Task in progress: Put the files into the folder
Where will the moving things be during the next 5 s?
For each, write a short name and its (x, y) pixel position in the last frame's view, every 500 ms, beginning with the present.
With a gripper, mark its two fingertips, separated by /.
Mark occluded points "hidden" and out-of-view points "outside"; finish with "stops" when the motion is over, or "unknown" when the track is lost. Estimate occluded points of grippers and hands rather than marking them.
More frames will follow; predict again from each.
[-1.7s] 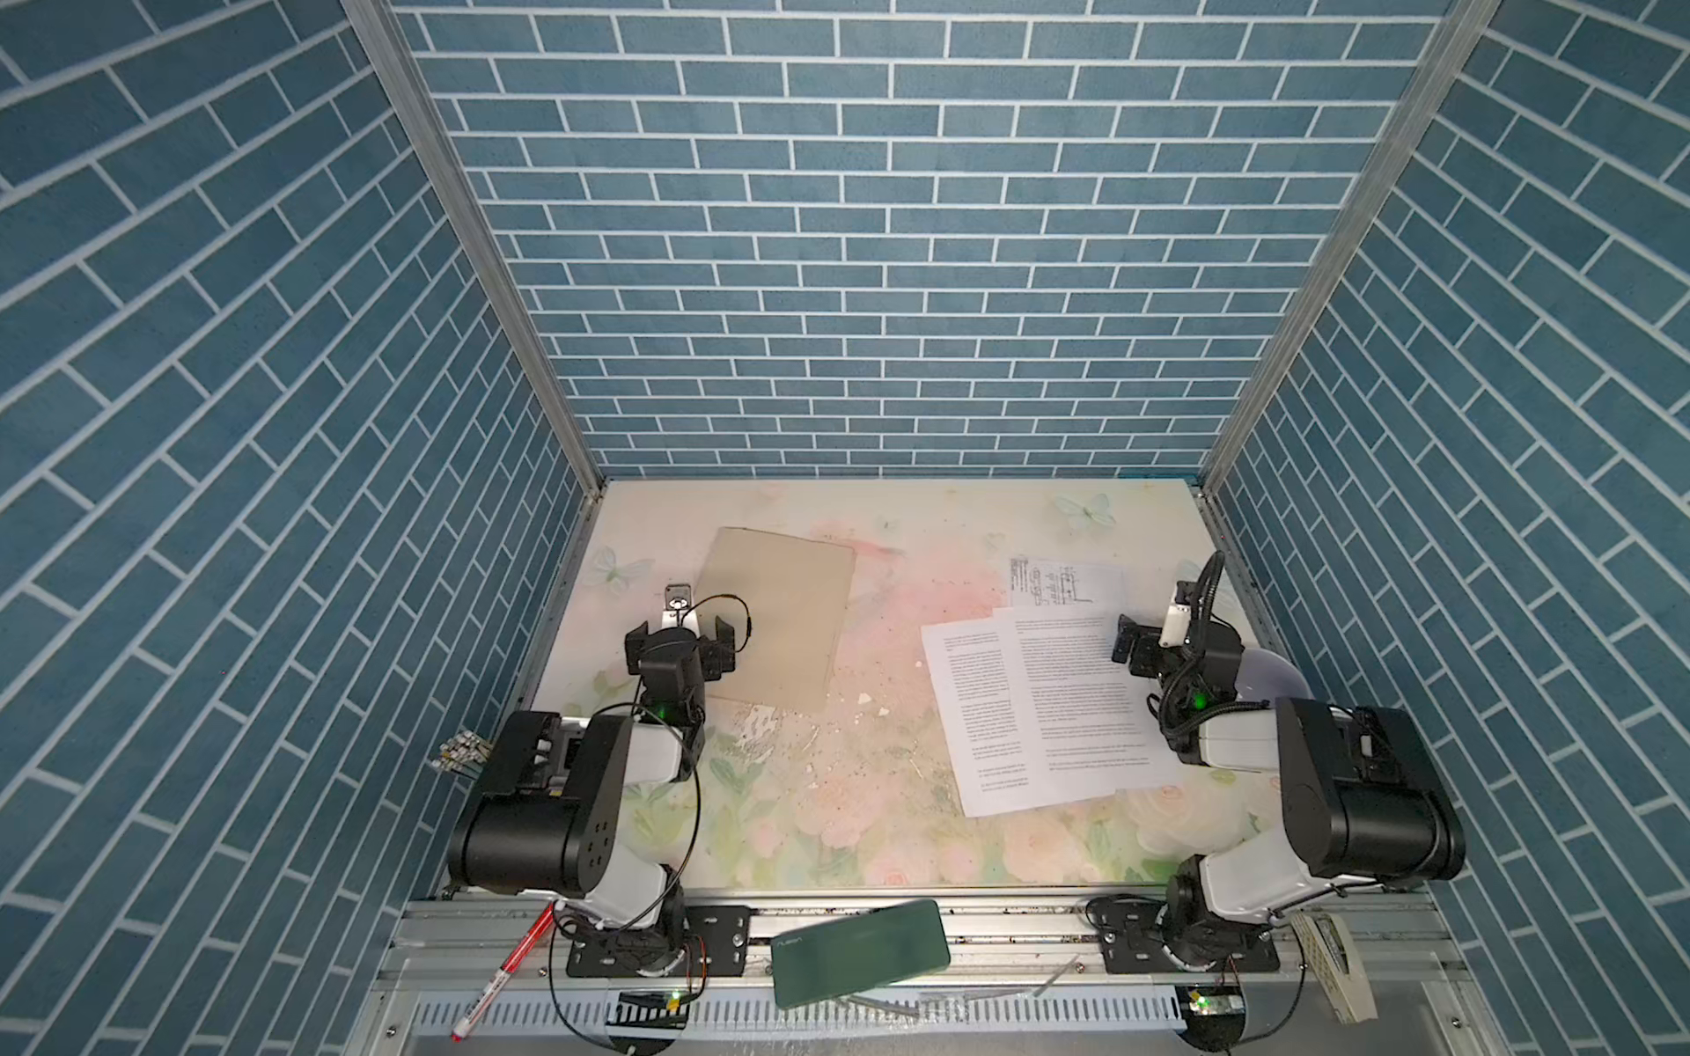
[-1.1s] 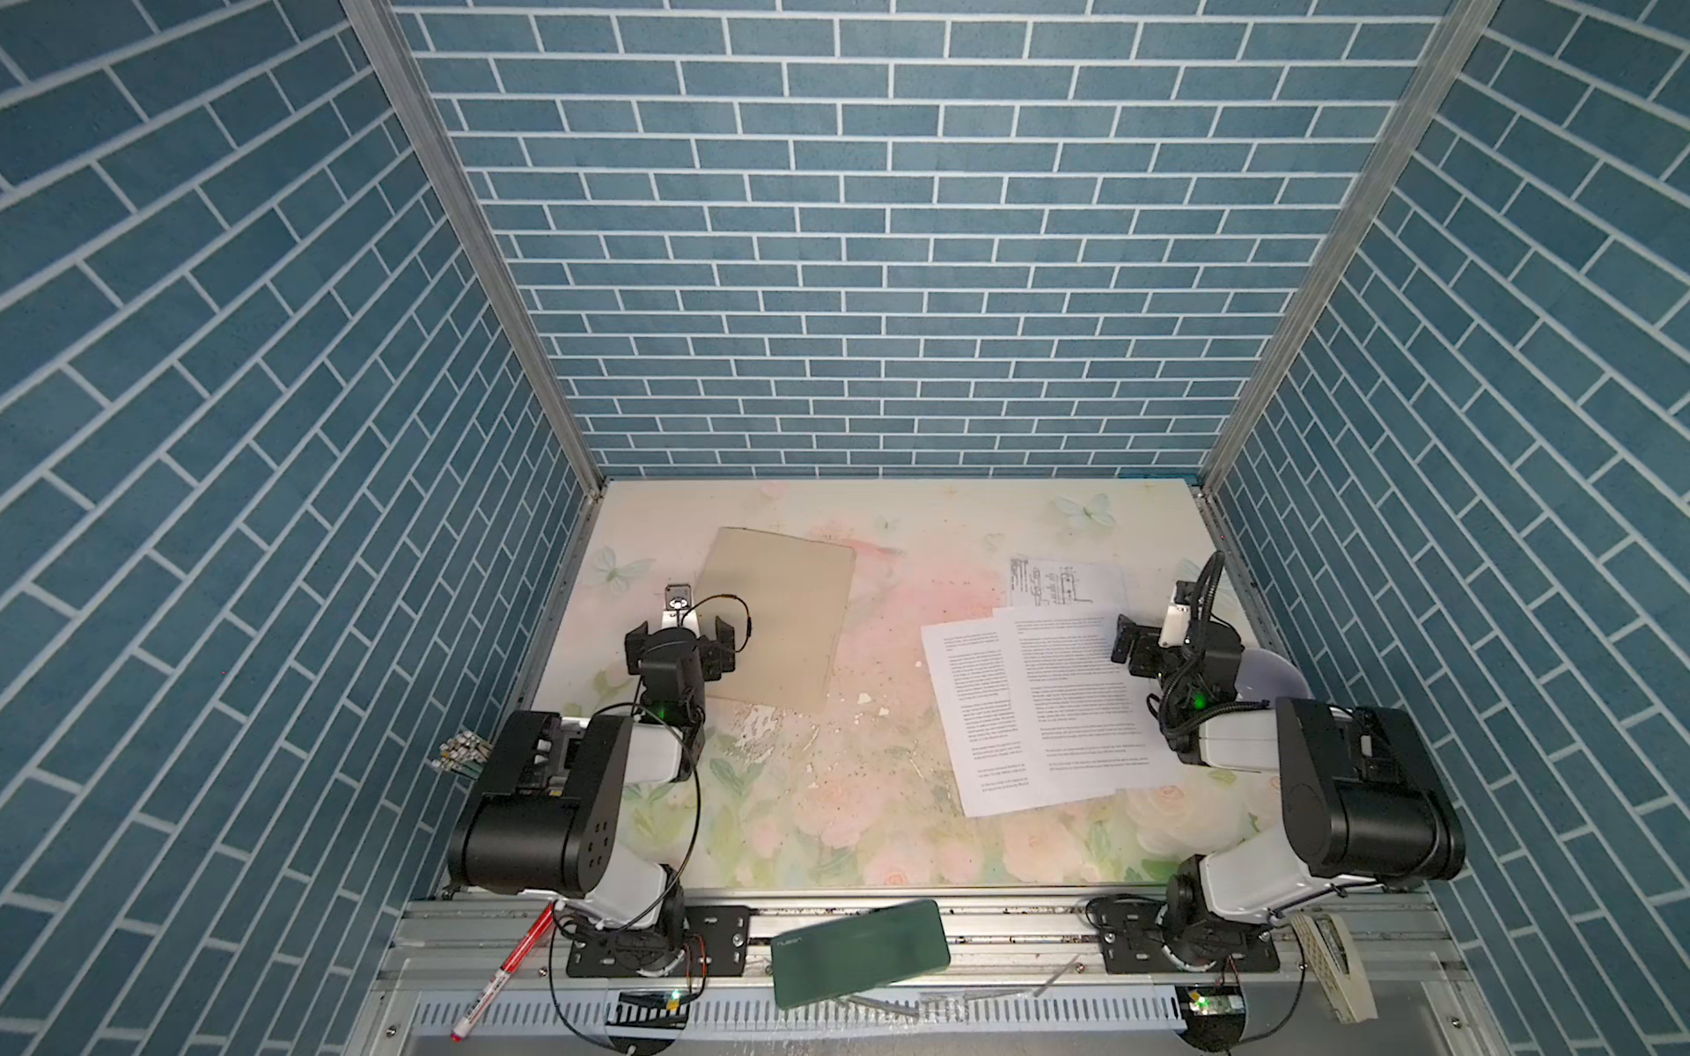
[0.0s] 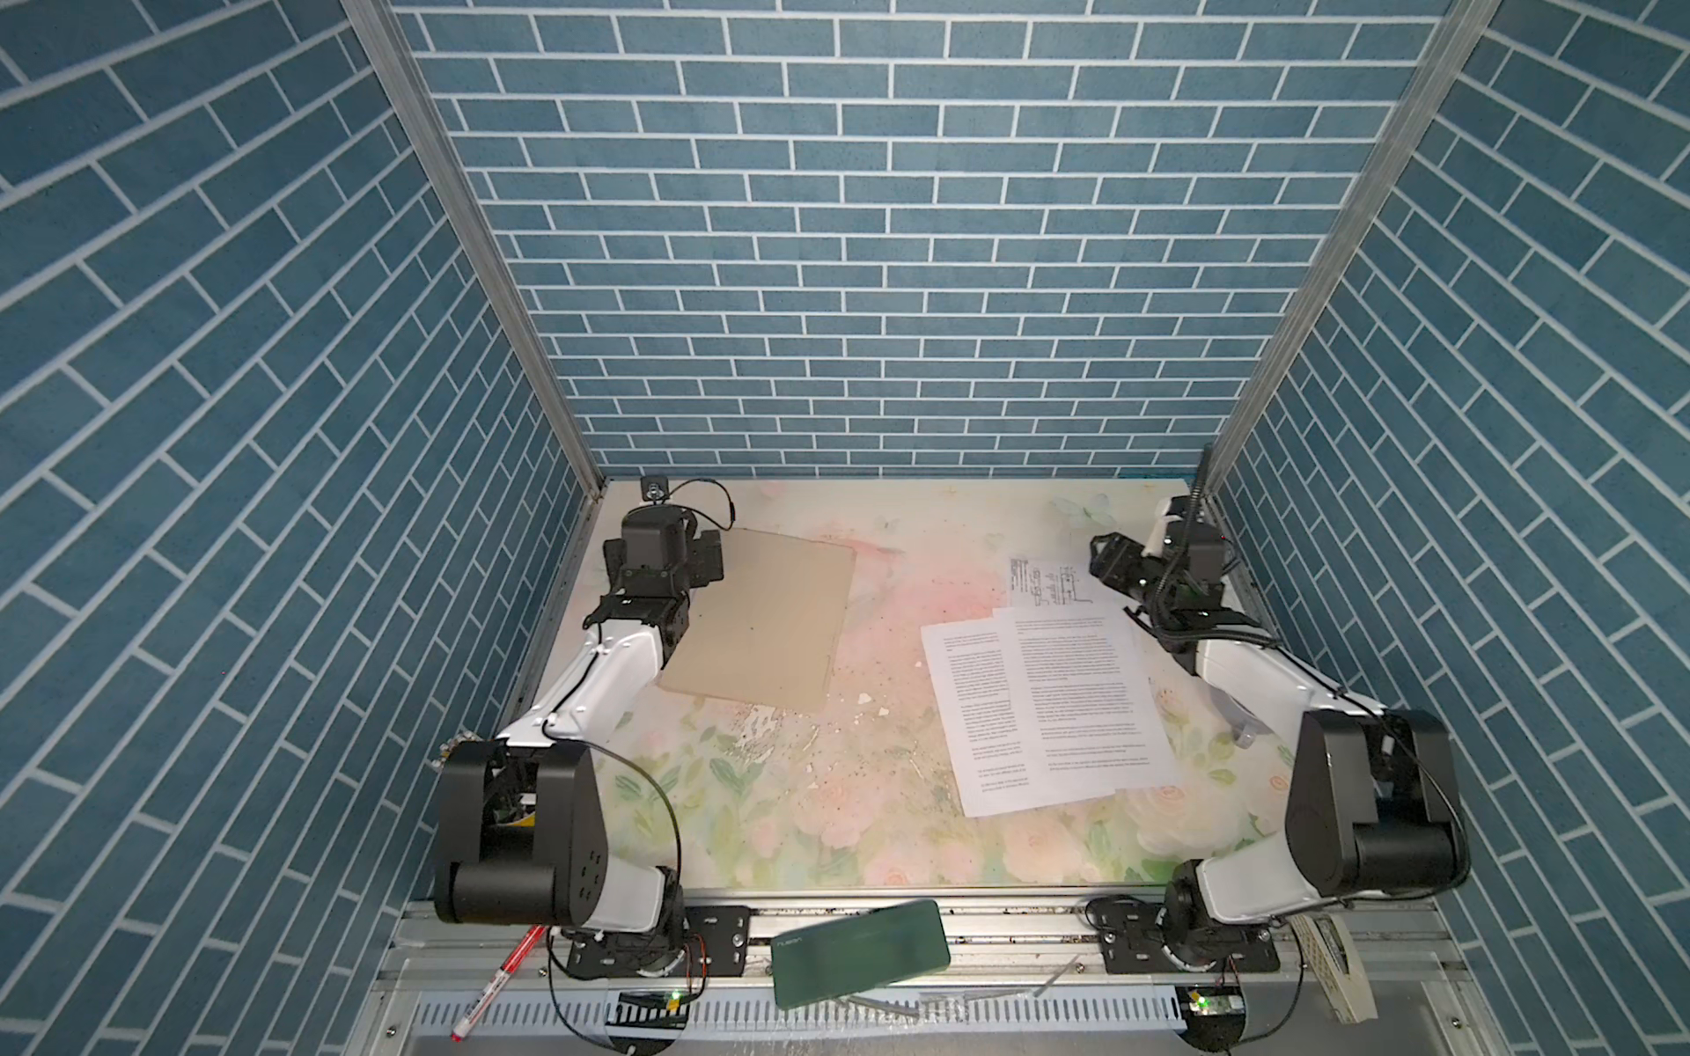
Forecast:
beige folder: (763, 615) (763, 615) (763, 615) (764, 616) (776, 614) (797, 609) (808, 612) (829, 626) stops
robot's left gripper: (632, 544)/(701, 538) (648, 594)/(710, 583) (656, 623)/(715, 606) (672, 639)/(726, 618) (705, 634)/(753, 617) (727, 637)/(774, 620) (742, 640)/(788, 625) (753, 652)/(801, 636) (746, 656)/(800, 637) stops
robot's right gripper: (1092, 540)/(1126, 558) (926, 542)/(953, 560) (864, 564)/(887, 583) (854, 580)/(877, 598) (848, 584)/(870, 601) (851, 591)/(871, 606) (866, 604)/(886, 618) (893, 599)/(921, 617) (891, 618)/(918, 634) (883, 627)/(909, 642) (880, 632)/(907, 646)

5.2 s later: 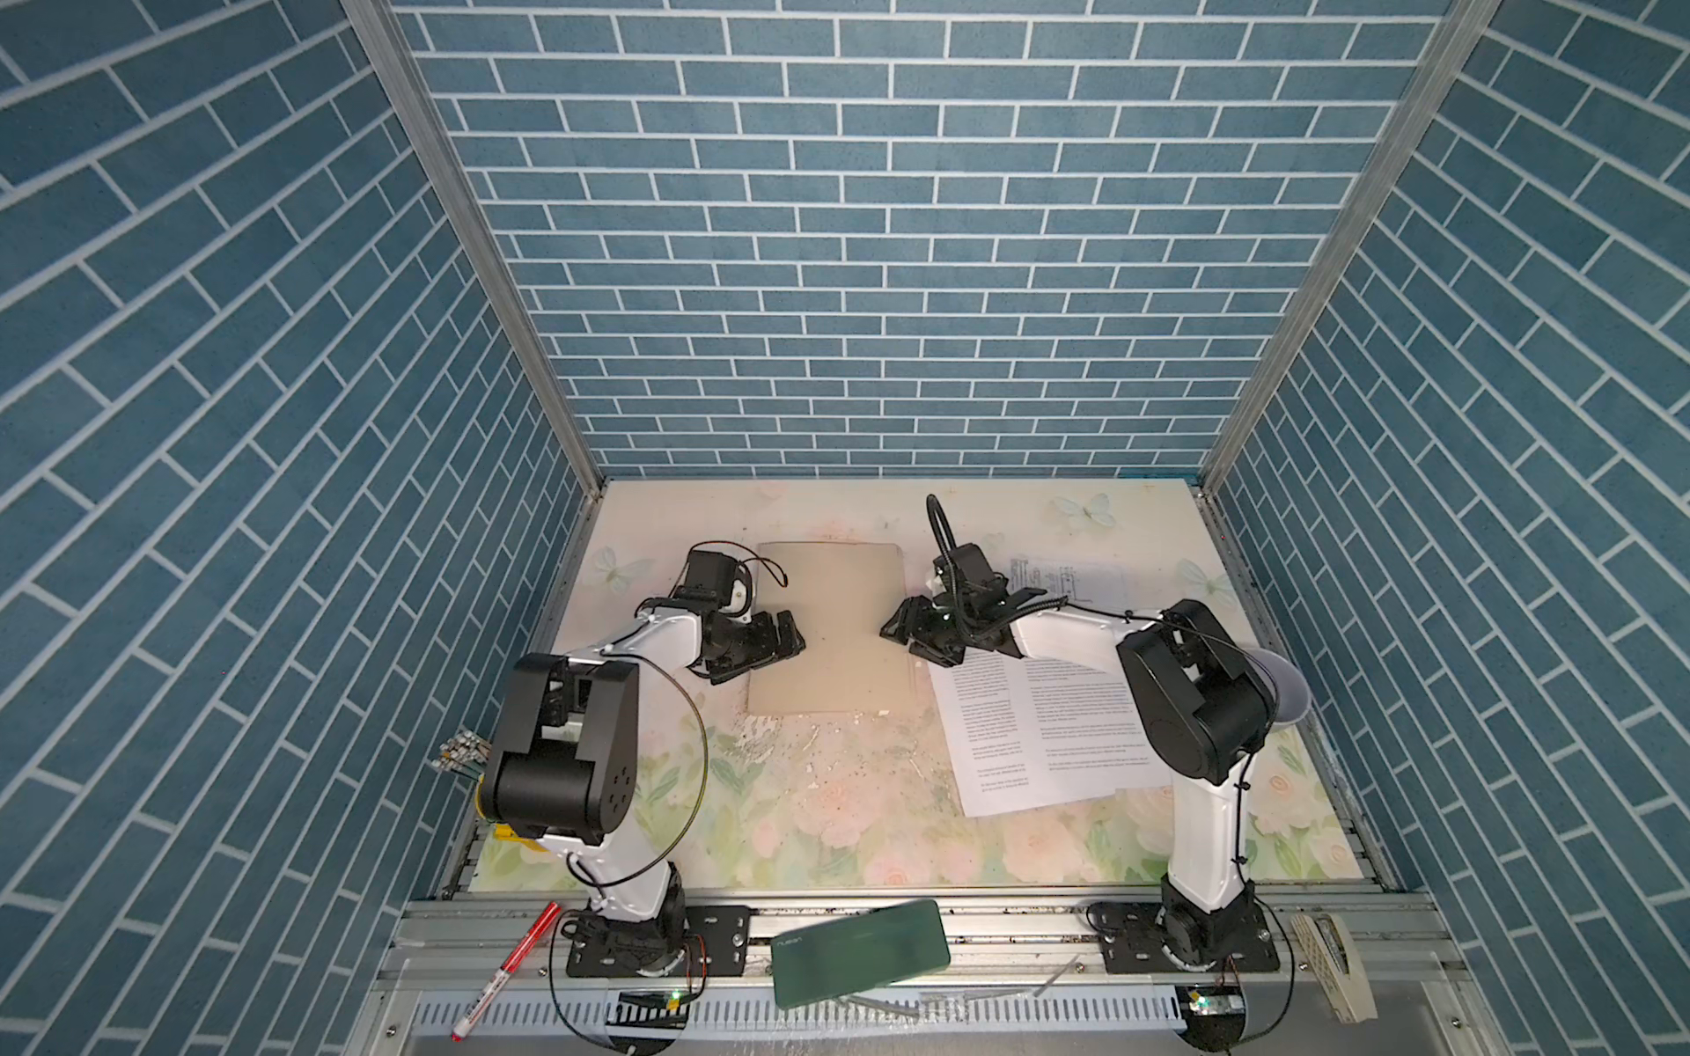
robot's left gripper: (752, 665)/(804, 645) (753, 672)/(805, 651) (758, 669)/(809, 647) (759, 670)/(809, 647) (759, 672)/(808, 650) (755, 678)/(805, 657) (758, 678)/(807, 658) (751, 669)/(807, 657) (757, 684)/(821, 689) (791, 699)/(857, 723) (799, 705)/(858, 735)
robot's right gripper: (881, 633)/(907, 648) (880, 640)/(907, 653) (878, 640)/(904, 654) (885, 649)/(904, 661) (884, 637)/(899, 650) (882, 621)/(894, 633) (877, 609)/(883, 617) (886, 623)/(886, 624) (882, 618)/(882, 618) (894, 622)/(894, 622) (891, 604)/(891, 604)

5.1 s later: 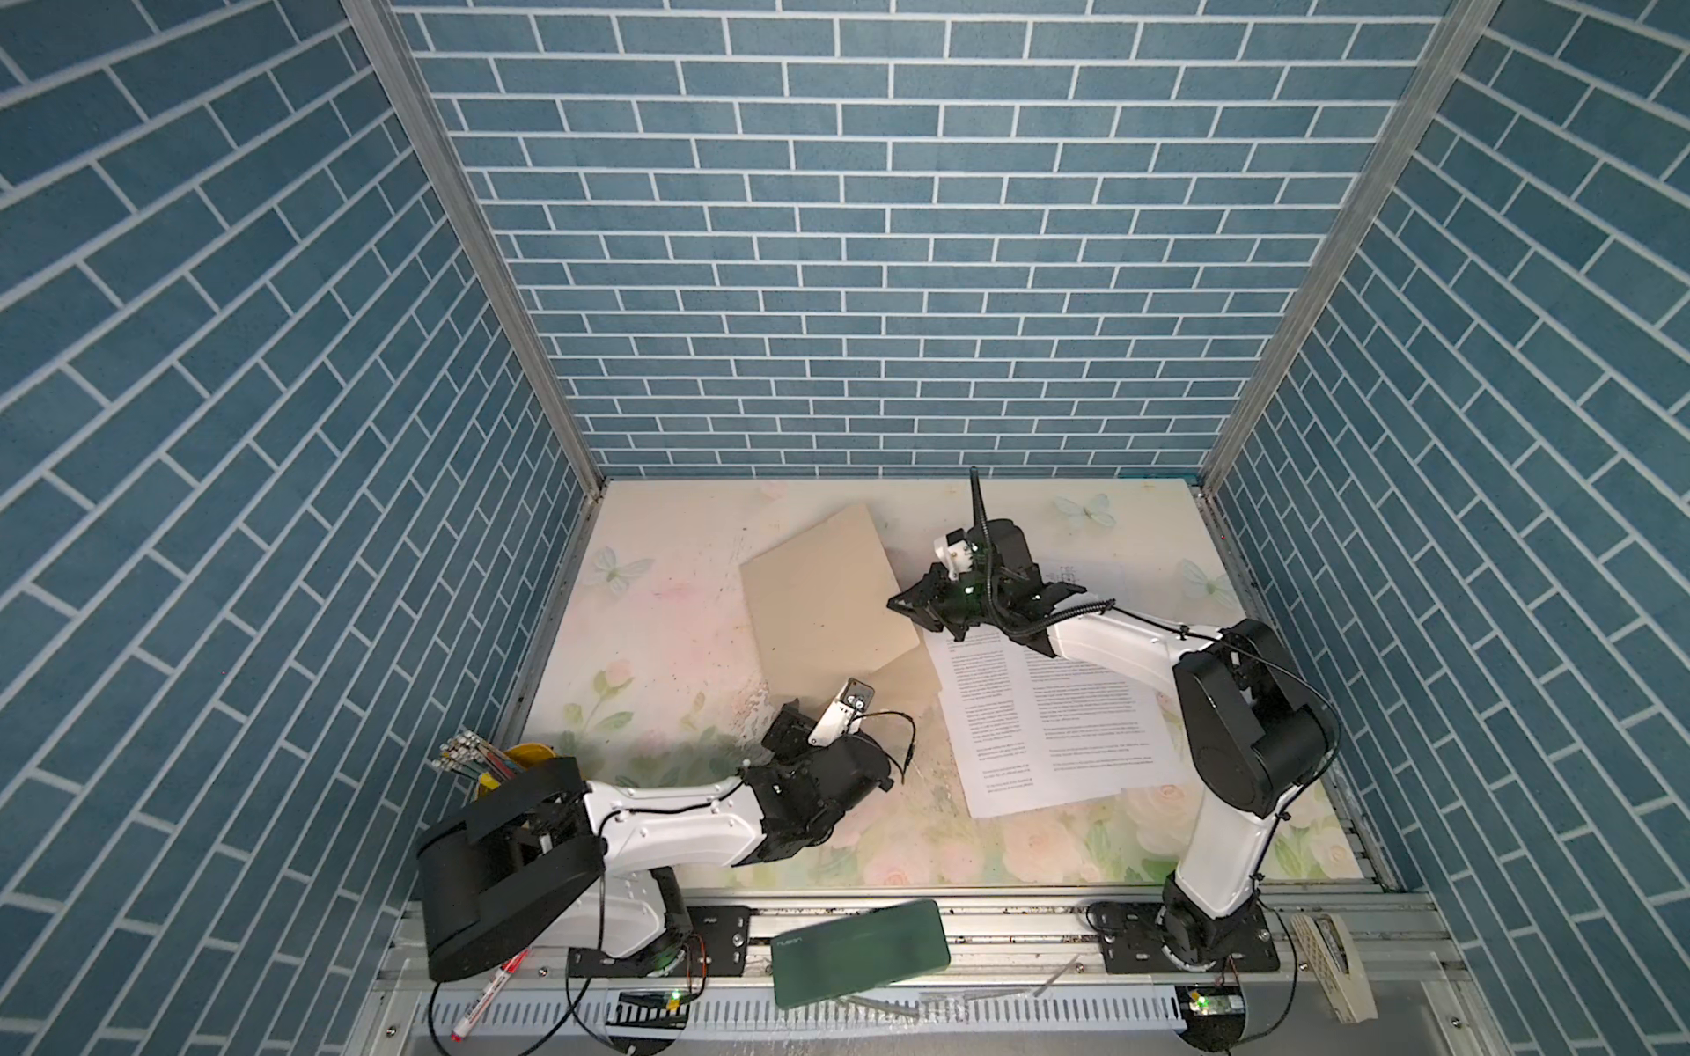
beige folder: (837, 620) (841, 621) (843, 625) (845, 628) (866, 623) (898, 636) (920, 646) (912, 645) (883, 643) (869, 646) (866, 650)
robot's left gripper: (799, 704)/(856, 733) (804, 697)/(854, 720) (811, 691)/(847, 705) (821, 688)/(842, 696) (834, 686)/(838, 687) (835, 681)/(837, 681) (842, 685)/(844, 686) (837, 693)/(839, 693) (801, 708)/(824, 703) (765, 700)/(820, 675) (722, 731)/(783, 695)
robot's right gripper: (891, 603)/(891, 603) (891, 600)/(891, 600) (896, 608)/(896, 608) (899, 613)/(899, 613) (902, 604)/(908, 611) (929, 582)/(956, 602) (966, 603)/(1002, 622) (964, 653)/(997, 668) stops

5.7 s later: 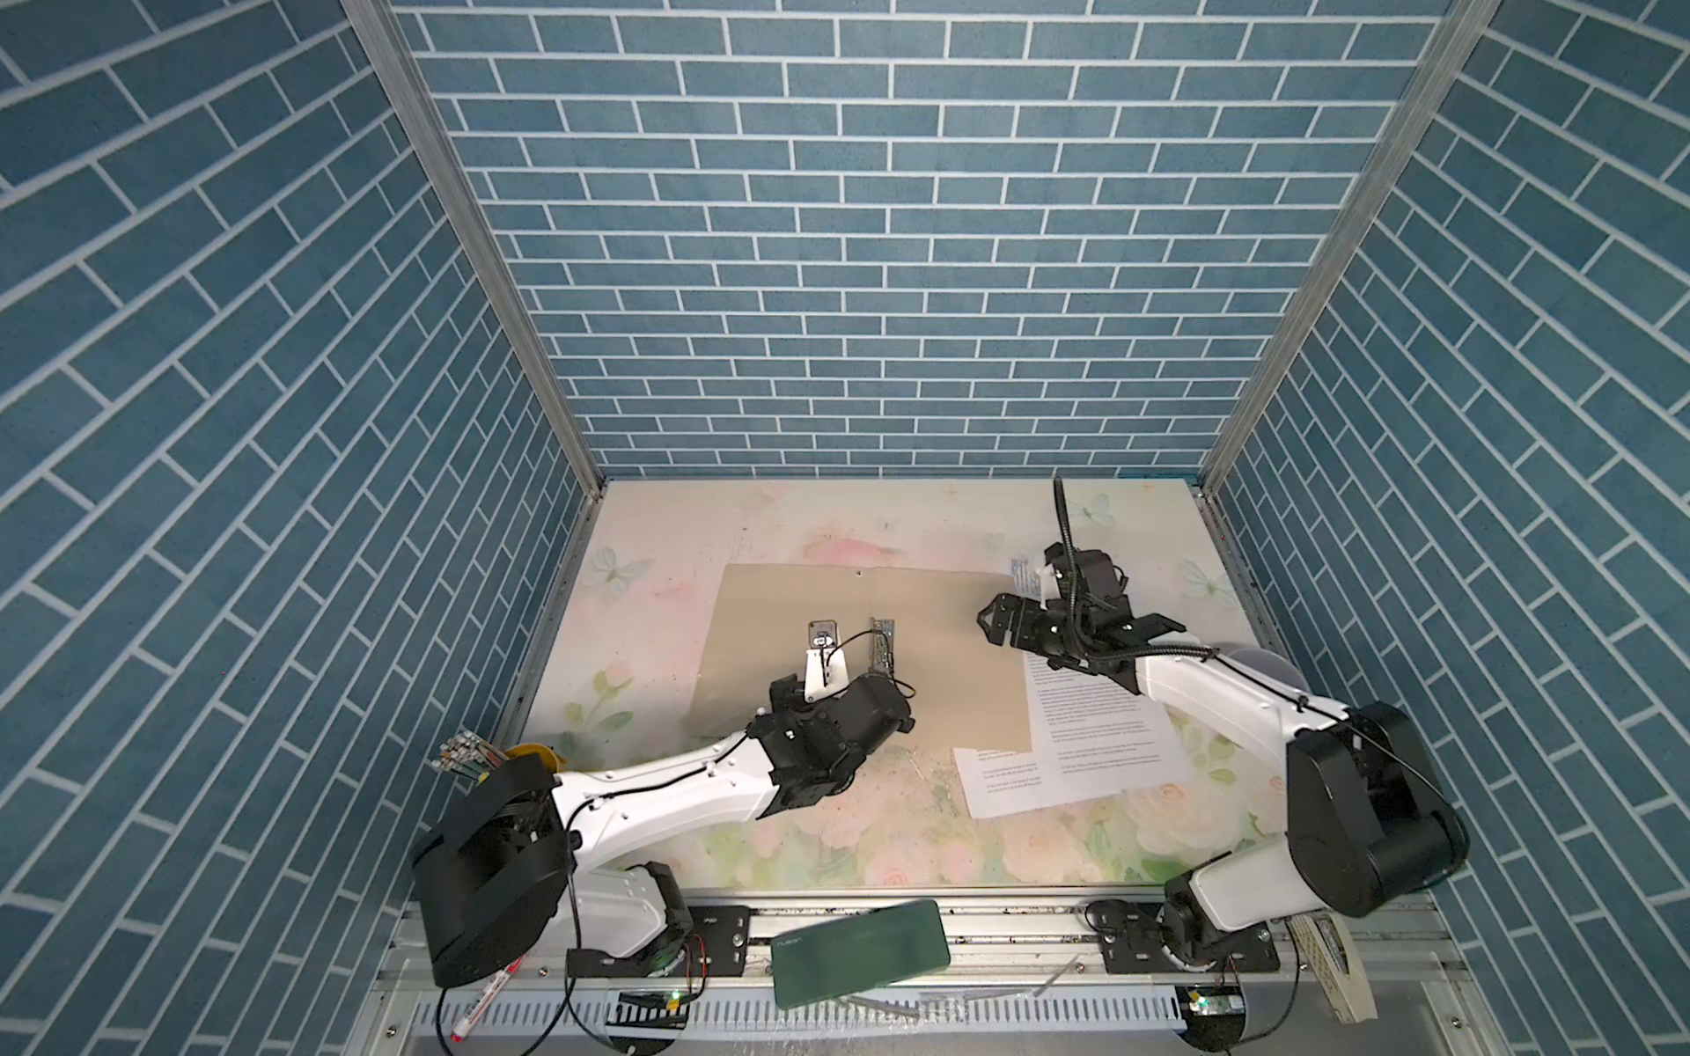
robot's left gripper: (799, 678)/(869, 673) (892, 668)/(958, 684) (964, 700)/(1027, 722) (984, 701)/(1046, 720) (963, 686)/(1023, 695) (942, 675)/(999, 682) (918, 651)/(973, 654) (930, 680)/(987, 683) (971, 747)/(1033, 746) (989, 766)/(1051, 760) (1009, 769)/(1069, 759)
robot's right gripper: (982, 617)/(1034, 631) (1054, 639)/(1109, 661) (1091, 651)/(1147, 680) (1114, 670)/(1171, 702) (1117, 693)/(1175, 726) (1120, 690)/(1173, 725) (1108, 693)/(1153, 730) (1110, 702)/(1159, 742) stops

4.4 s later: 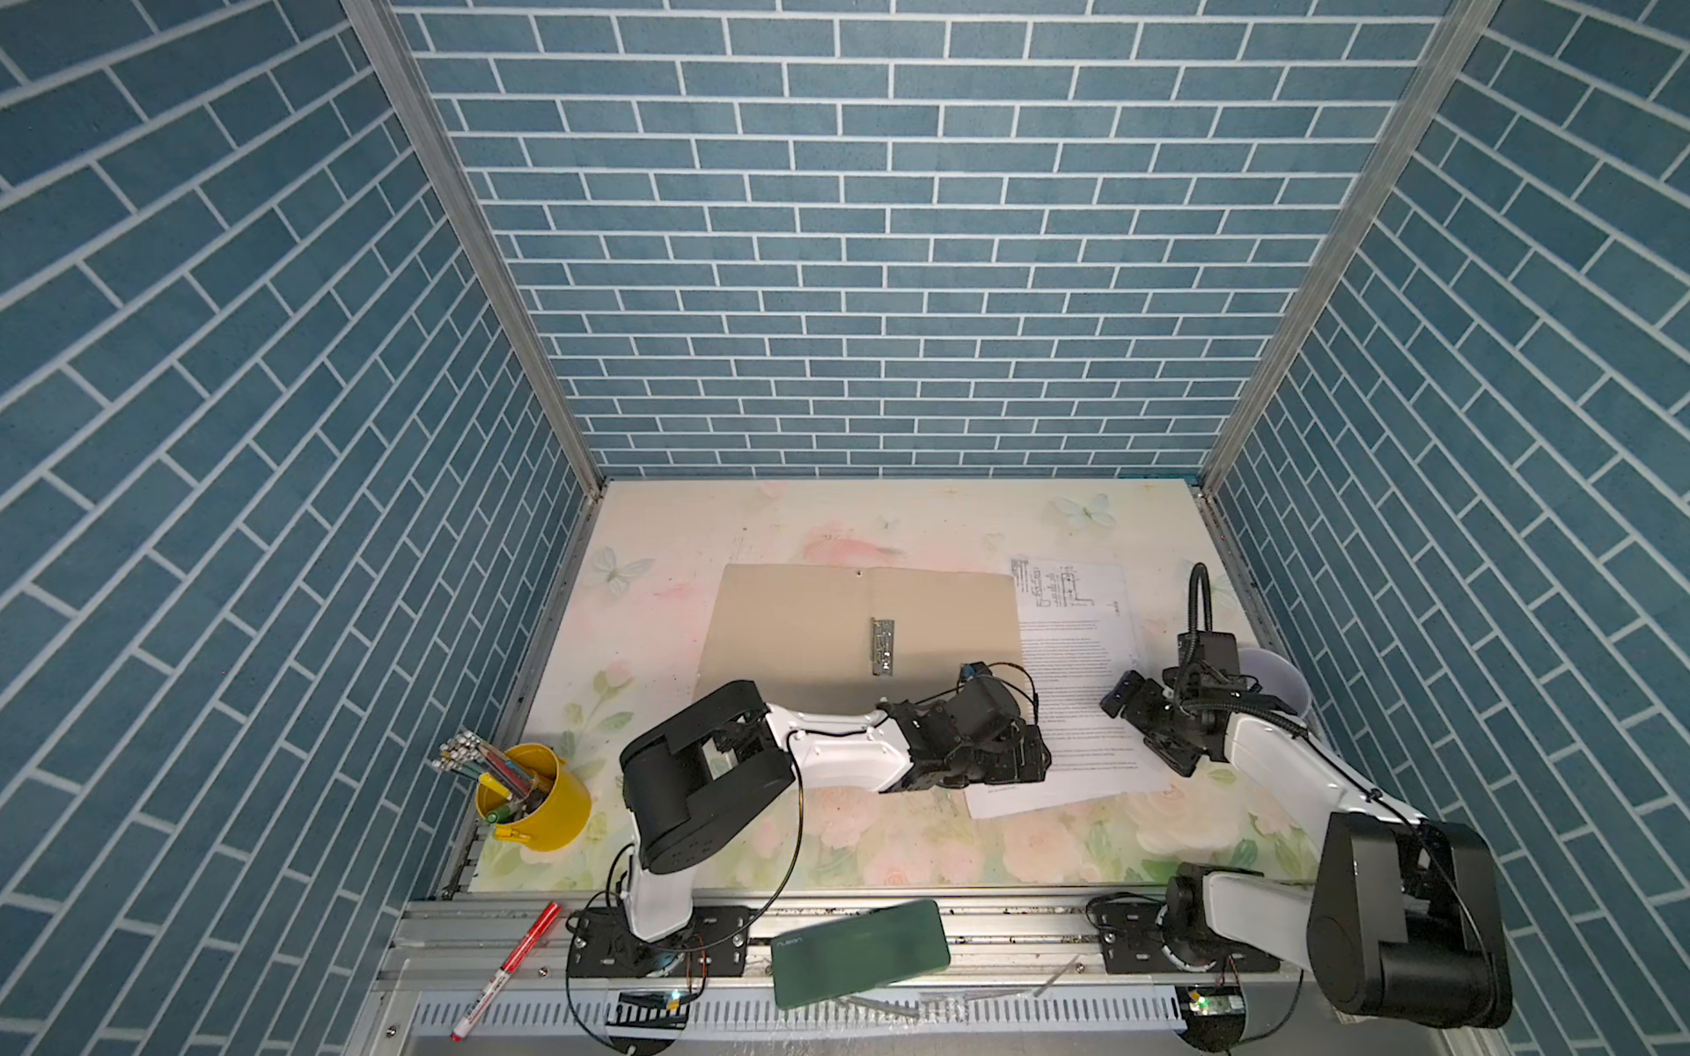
robot's left gripper: (987, 766)/(1049, 760) (1008, 769)/(1068, 759) (1015, 770)/(1074, 757) (1017, 769)/(1074, 756) (986, 736)/(1048, 736) (980, 702)/(1041, 708) (965, 690)/(1024, 694) (964, 683)/(1022, 686) (963, 687)/(1021, 694) (943, 674)/(1001, 681) (925, 678)/(984, 685)
robot's right gripper: (1104, 704)/(1151, 744) (1103, 704)/(1150, 744) (1102, 706)/(1148, 747) (1103, 708)/(1149, 749) (1116, 685)/(1169, 723) (1103, 650)/(1149, 681) (1096, 655)/(1140, 684) (1096, 652)/(1141, 680) (1100, 650)/(1144, 677) (1033, 646)/(1073, 668) (990, 650)/(1027, 670)

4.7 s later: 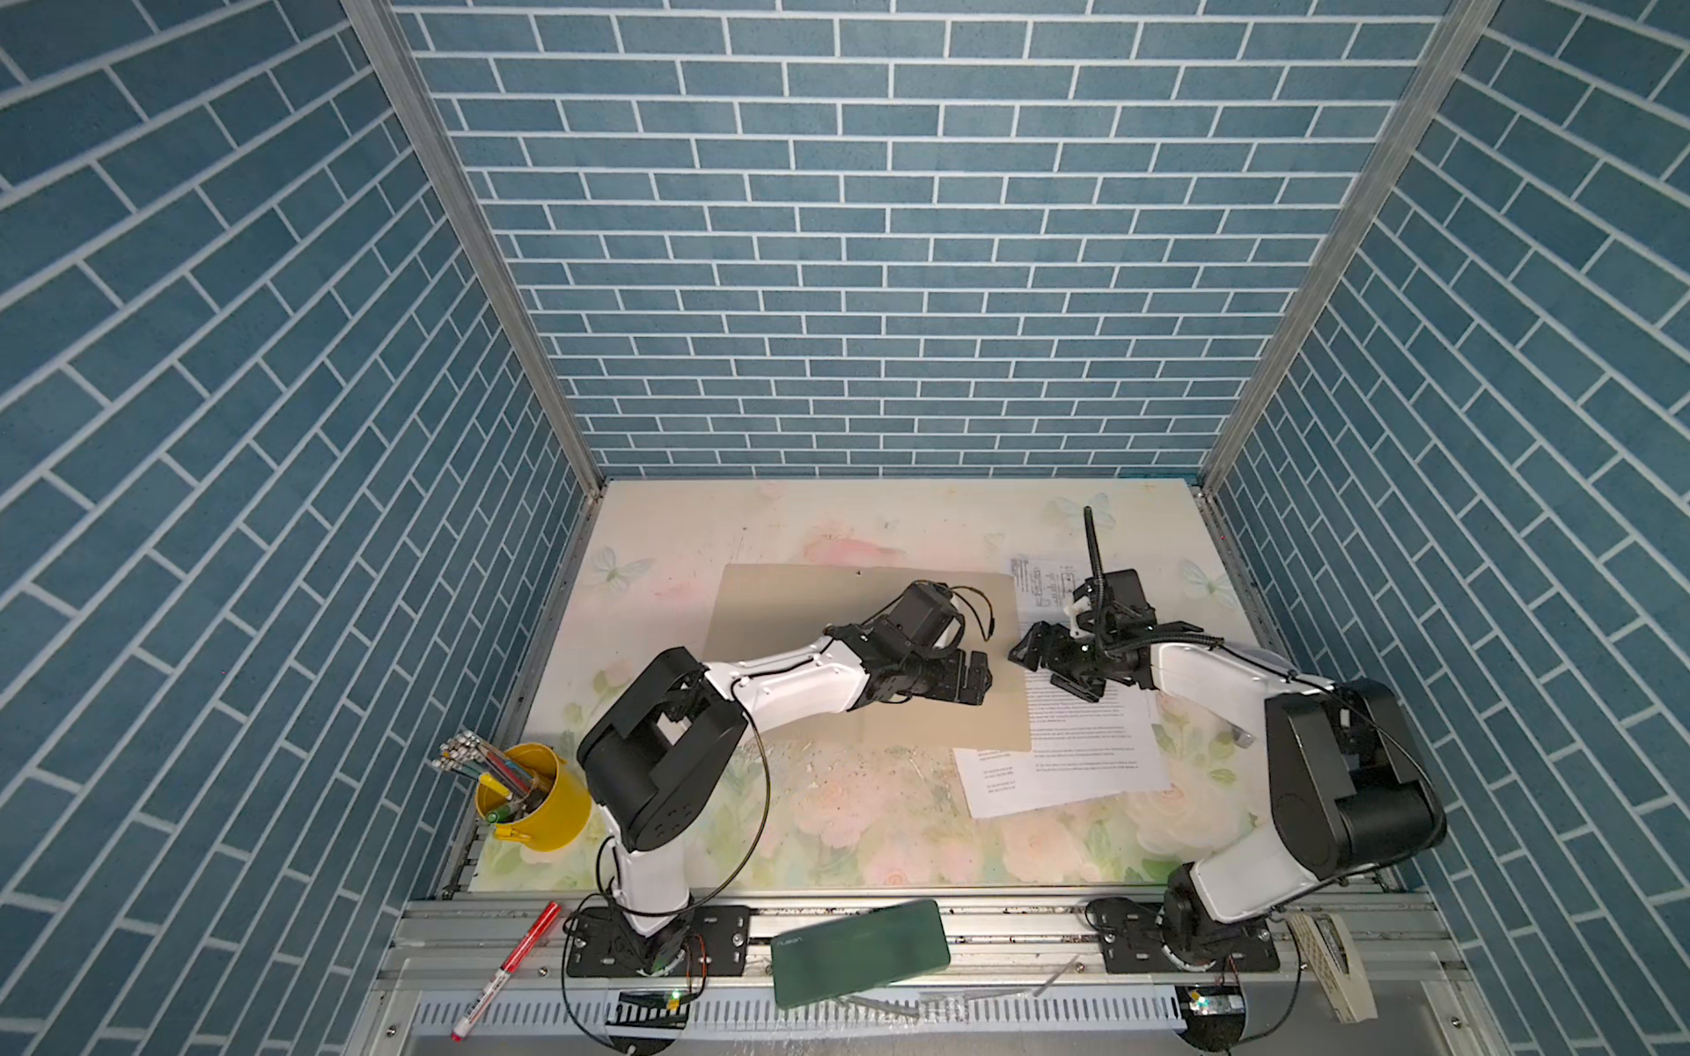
beige folder: (861, 655) (861, 655) (860, 655) (850, 653) (822, 648) stops
robot's left gripper: (931, 675)/(990, 682) (919, 678)/(978, 684) (907, 676)/(966, 682) (902, 680)/(961, 686) (904, 684)/(962, 685) (965, 686)/(1021, 682) (993, 689)/(1049, 679) (999, 693)/(1056, 681) (1005, 694)/(1060, 679) stops
robot's right gripper: (1011, 657)/(1049, 678) (983, 652)/(1020, 672) (988, 657)/(1028, 676) (971, 653)/(1011, 671) (938, 634)/(976, 651) (1025, 607)/(1075, 630) (1087, 642)/(1139, 670) (1087, 652)/(1135, 679) (1085, 658)/(1130, 685) (1083, 658)/(1127, 685) (1076, 657)/(1115, 685)

